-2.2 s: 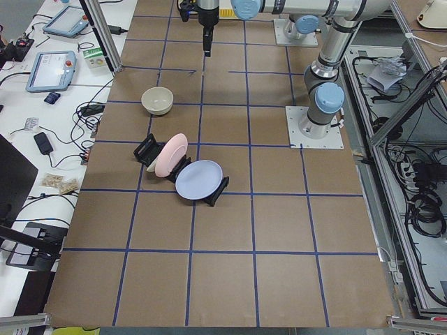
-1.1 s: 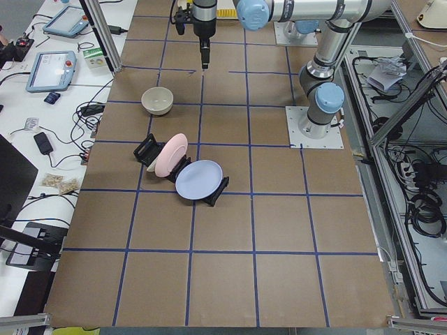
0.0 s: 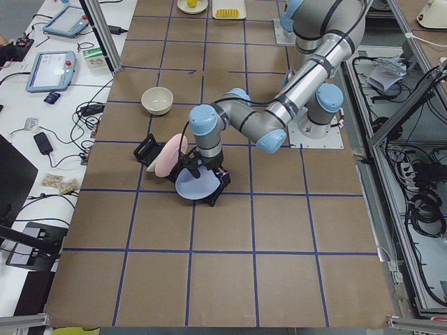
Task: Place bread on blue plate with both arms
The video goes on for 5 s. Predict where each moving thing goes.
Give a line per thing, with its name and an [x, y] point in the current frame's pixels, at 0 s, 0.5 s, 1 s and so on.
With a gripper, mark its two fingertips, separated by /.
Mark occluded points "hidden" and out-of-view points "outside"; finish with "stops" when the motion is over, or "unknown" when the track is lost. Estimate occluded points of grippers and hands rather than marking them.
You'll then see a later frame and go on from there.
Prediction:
blue plate: [199, 179] [199, 179] [199, 179] [199, 179] [202, 176] [206, 170] [211, 160] [220, 118] [217, 84] [209, 66] [211, 67]
robot's left gripper: [224, 184]/[210, 168] [221, 193]/[209, 179] [220, 195]/[210, 183] [219, 196]/[212, 187] [216, 192]/[215, 191] [215, 190]/[215, 190] [224, 171]/[224, 171] [234, 124]/[234, 124] [221, 92]/[221, 92] [214, 75]/[214, 75] [218, 76]/[218, 76]
robot's right gripper: outside [221, 7]/outside [222, 15]/[222, 8] [223, 17]/[224, 10] [224, 18]/[224, 12] [224, 17]/[225, 15] [224, 7]/[224, 6] outside outside outside [213, 9]/[213, 8]

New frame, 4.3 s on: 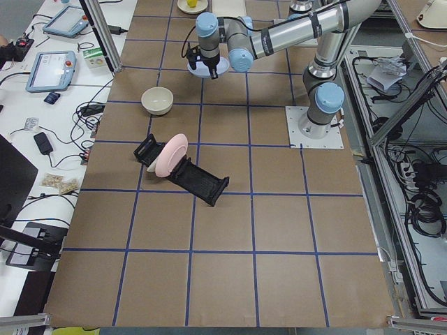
yellow ridged bread: hidden hidden hidden hidden [211, 56] [215, 62] [217, 66] stops
robot's left gripper: [214, 79]/[214, 79] [216, 75]/[216, 75] [217, 78]/[216, 75] [206, 74]/[202, 60] [206, 63]/[206, 49] [210, 52]/[212, 38] [208, 52]/[210, 38] stops
robot's right gripper: outside [214, 4]/[215, 4] [210, 20]/[210, 19] [209, 36]/[209, 35] [208, 58]/[208, 57] [211, 65]/[211, 64] [214, 68]/[214, 67] [214, 71]/[214, 64] [210, 65]/[211, 57] [206, 34]/[209, 26] [216, 4]/outside

